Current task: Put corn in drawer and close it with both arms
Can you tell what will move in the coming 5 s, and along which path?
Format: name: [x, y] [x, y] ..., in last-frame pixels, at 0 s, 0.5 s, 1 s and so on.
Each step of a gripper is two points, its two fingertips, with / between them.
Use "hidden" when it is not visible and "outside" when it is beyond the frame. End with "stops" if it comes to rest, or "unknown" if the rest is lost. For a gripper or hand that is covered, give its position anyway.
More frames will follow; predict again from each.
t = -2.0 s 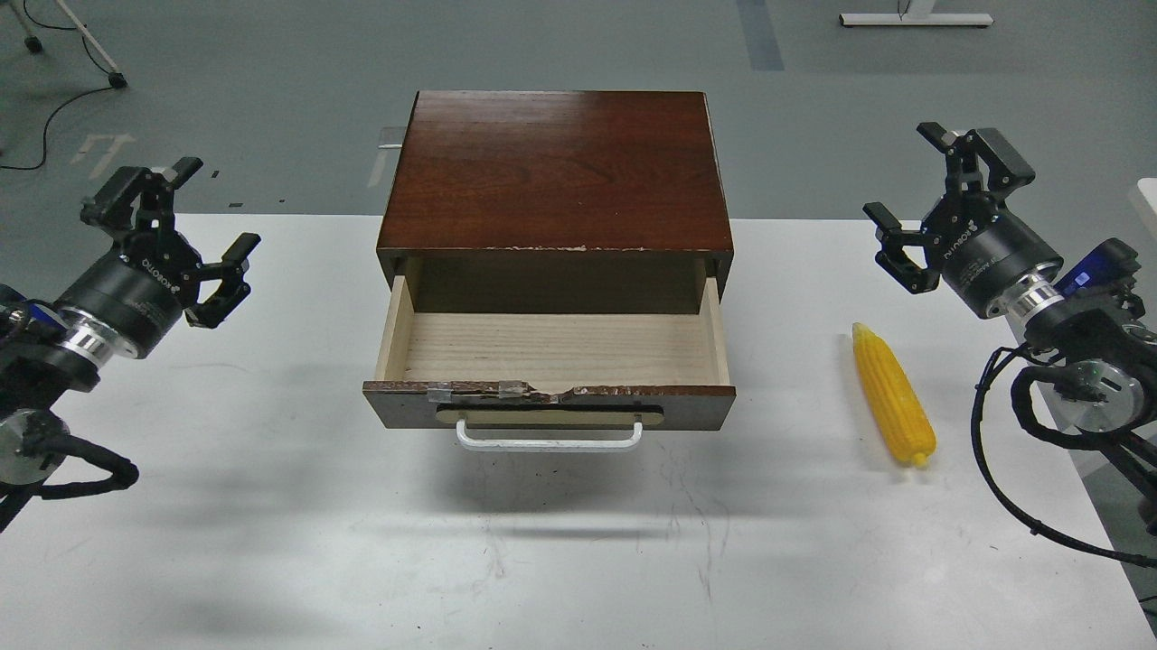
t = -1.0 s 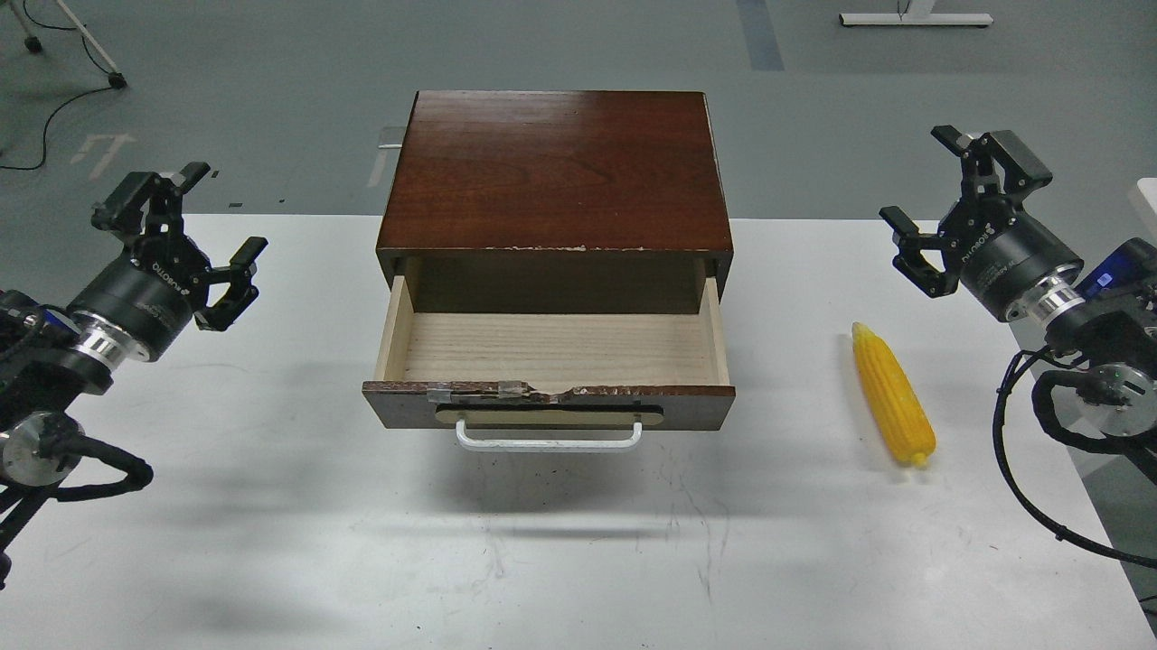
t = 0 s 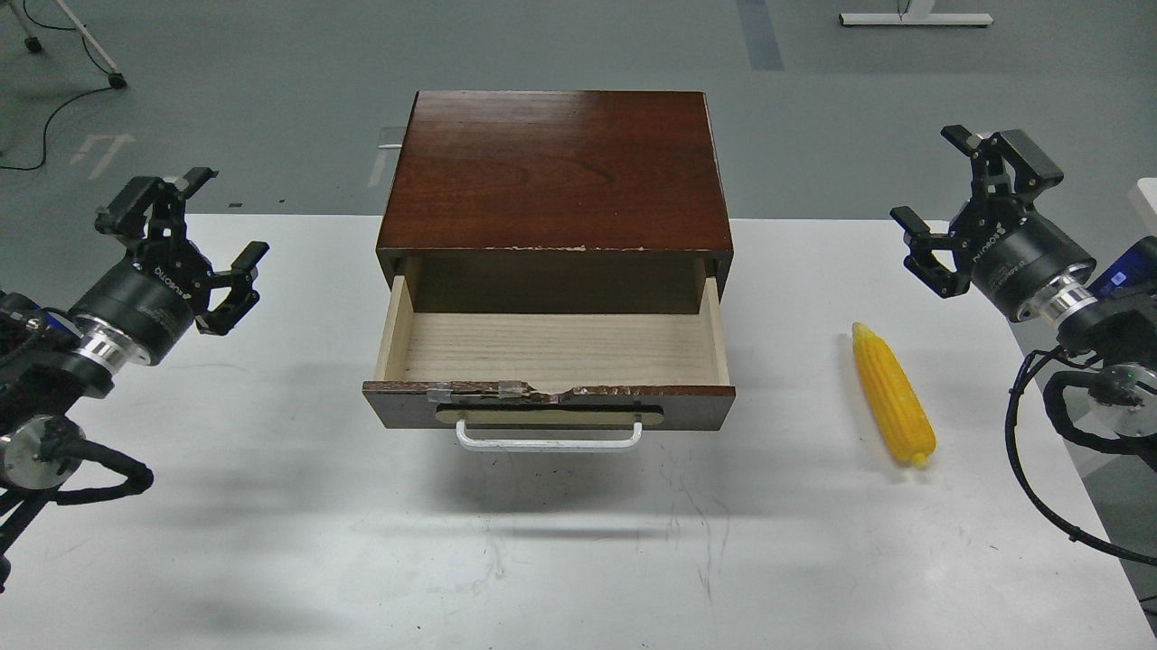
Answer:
yellow corn cob: [893, 394] [893, 394] [893, 394] [889, 378] [882, 358] [844, 237] [614, 153] [526, 264] [516, 336] stops
robot's left gripper: [195, 162]/[252, 230] [199, 167]/[255, 234] [219, 182]/[272, 248] [204, 180]/[258, 247] [195, 180]/[249, 247] [192, 187]/[246, 254] [181, 183]/[236, 251] [160, 193]/[216, 260] [152, 190]/[208, 257] [89, 134]/[153, 205] outside/[186, 70]
robot's right gripper: [950, 133]/[900, 208] [938, 178]/[945, 234] [892, 335]/[948, 337] [867, 387]/[921, 385] [871, 390]/[871, 390] [824, 212]/[824, 212] [594, 213]/[595, 208] [549, 307]/[561, 217] [555, 314]/[570, 228] [640, 27]/[686, 47] [927, 98]/[878, 174]

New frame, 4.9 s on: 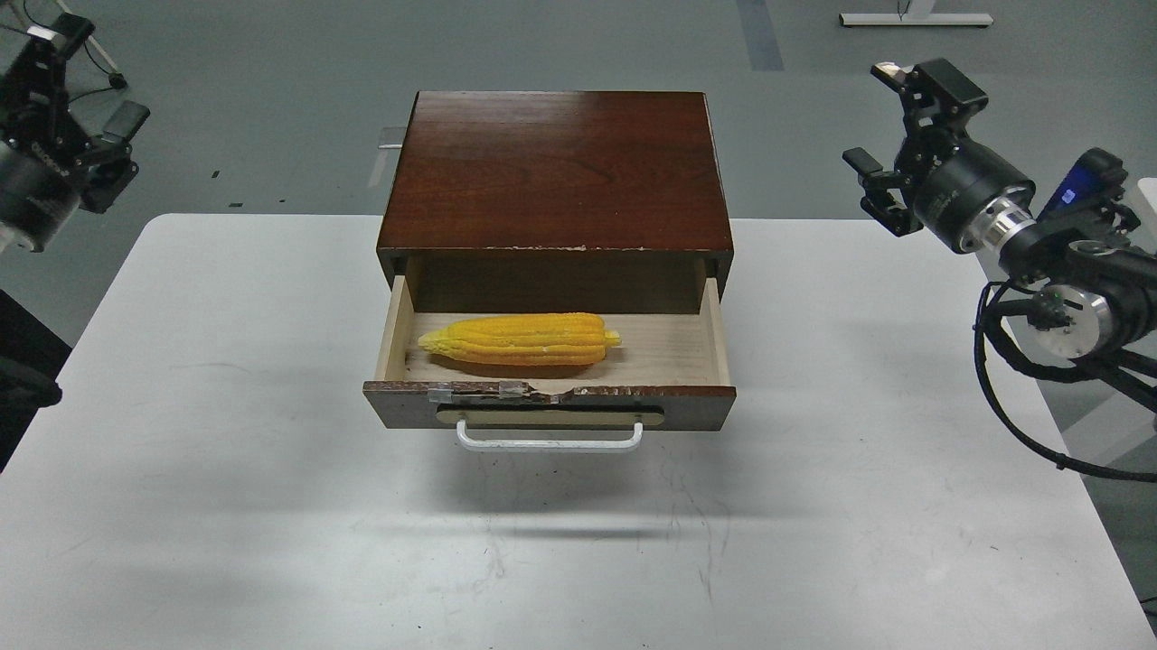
yellow corn cob: [519, 339] [519, 339] [519, 339] [519, 339] [519, 339] [519, 339] [519, 339] [519, 339] [519, 338] [520, 324] [521, 311]
wooden drawer with white handle: [551, 350] [551, 350] [551, 350] [551, 350] [551, 350] [551, 350] [551, 350] [551, 350] [551, 350] [552, 336] [553, 322]
robot's left gripper: outside/[163, 76] [325, 57]/[325, 57] [414, 243]/[414, 243] [438, 426]/[438, 426] [459, 478]/[459, 478] [511, 472]/[511, 472] [522, 466]/[522, 466] [531, 459]/[530, 459] [535, 454]/[533, 454] [538, 436]/[535, 436] [555, 421]/[552, 421]
robot's right gripper: [913, 86]/[869, 164] [974, 161]/[922, 230] [987, 191]/[939, 257] [974, 208]/[933, 273] [951, 179]/[909, 244] [953, 175]/[912, 240] [960, 177]/[919, 242] [963, 177]/[922, 241] stops

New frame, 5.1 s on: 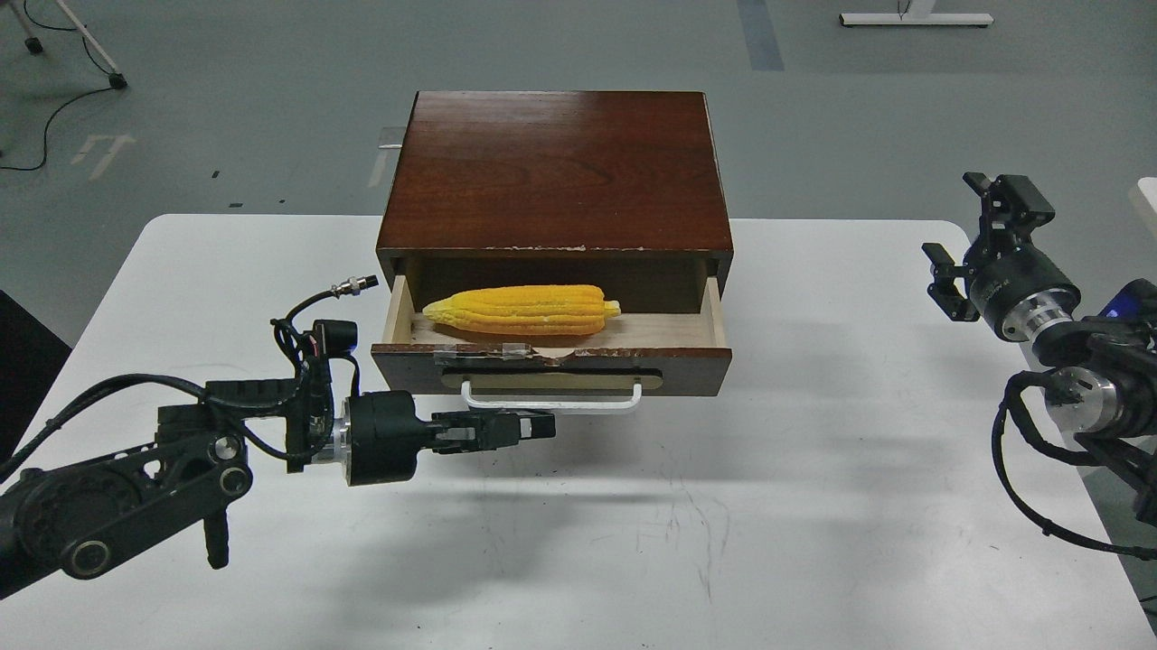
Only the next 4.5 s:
yellow corn cob: [521, 309] [523, 293] [524, 275] hidden hidden hidden hidden hidden hidden hidden
wooden drawer with white handle: [553, 320] [553, 303] [553, 285] [554, 274] [554, 261] [555, 249] stops
robot's left gripper: [559, 416]/[555, 416] [568, 396]/[564, 396] [574, 369]/[570, 370] [585, 352]/[580, 353] [593, 339]/[587, 340] [595, 324]/[588, 325] [583, 318]/[575, 320] [587, 275]/[561, 306] [334, 83]/[354, 153] unknown

